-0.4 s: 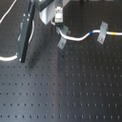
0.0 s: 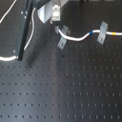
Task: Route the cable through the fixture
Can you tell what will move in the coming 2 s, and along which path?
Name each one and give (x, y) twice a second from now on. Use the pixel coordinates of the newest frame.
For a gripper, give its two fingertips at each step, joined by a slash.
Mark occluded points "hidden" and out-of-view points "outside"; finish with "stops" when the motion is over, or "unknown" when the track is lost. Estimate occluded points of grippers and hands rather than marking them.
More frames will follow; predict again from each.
white cable: (58, 29) (57, 24) (61, 21) (58, 20) (59, 25)
robot gripper: (57, 33)/(58, 31) (56, 28)/(58, 26) (62, 27)/(64, 26) (58, 26)/(60, 24) (59, 30)/(61, 28)

